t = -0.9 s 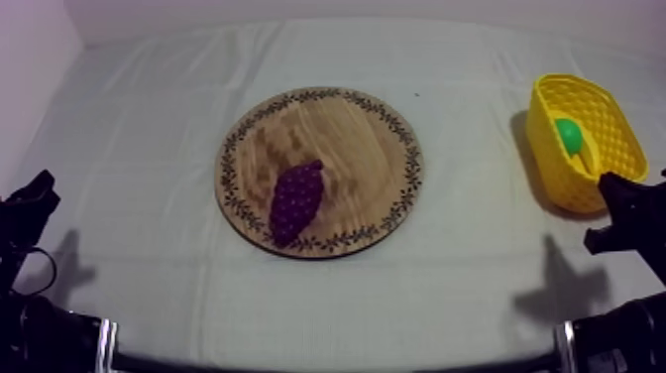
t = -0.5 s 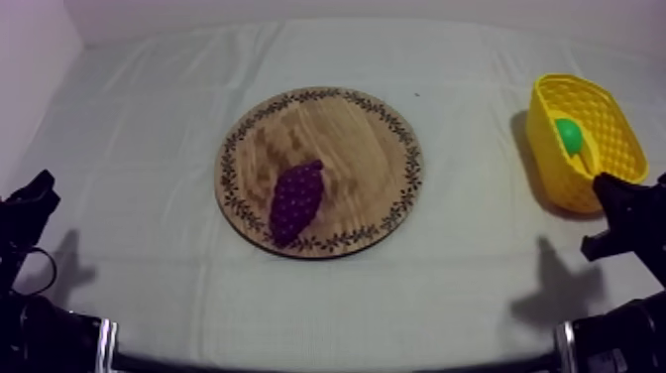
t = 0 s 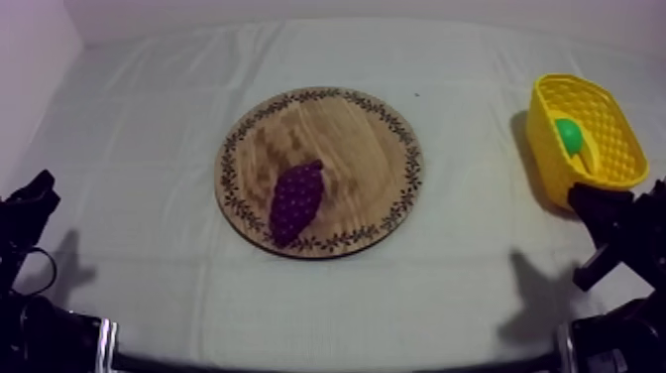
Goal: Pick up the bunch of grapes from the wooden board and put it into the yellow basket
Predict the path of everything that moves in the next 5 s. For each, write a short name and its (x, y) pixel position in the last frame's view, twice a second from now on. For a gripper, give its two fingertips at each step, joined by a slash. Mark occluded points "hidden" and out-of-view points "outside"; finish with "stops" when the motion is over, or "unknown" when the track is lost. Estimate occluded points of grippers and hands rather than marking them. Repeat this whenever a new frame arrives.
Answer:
robot's right gripper: (578, 195)/(578, 194) (573, 177)/(574, 176) (520, 87)/(521, 86) (382, 79)/(383, 79) (313, 87)/(319, 86) (291, 92)/(360, 81) (291, 148)/(372, 131) (282, 183)/(357, 163) (271, 202)/(341, 180) (278, 202)/(333, 184) (280, 191)/(330, 175)

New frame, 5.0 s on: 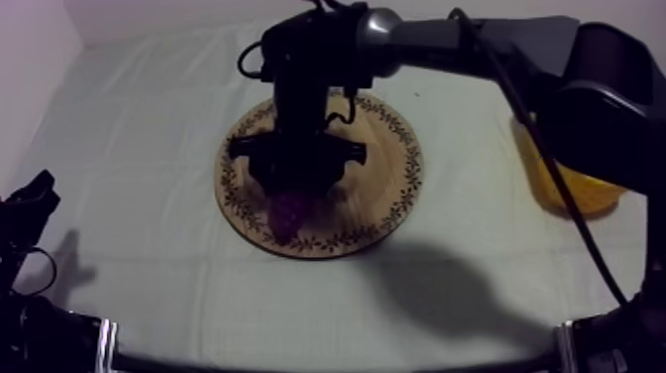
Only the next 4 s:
purple bunch of grapes: (296, 198) (310, 131) (379, 58) (548, 55) (632, 98) (613, 121) (603, 135) (594, 149) (586, 160)
green toy fruit: hidden (566, 136) (566, 136) (566, 136) (566, 136) (566, 136) (562, 133) (558, 129) (555, 126)
robot's right gripper: (280, 191)/(330, 175) (292, 130)/(347, 116) (353, 55)/(411, 46) (521, 50)/(568, 51) (608, 87)/(648, 93) (591, 114)/(630, 115) (566, 126)/(619, 124) (608, 102)/(640, 104) (629, 128)/(640, 128)

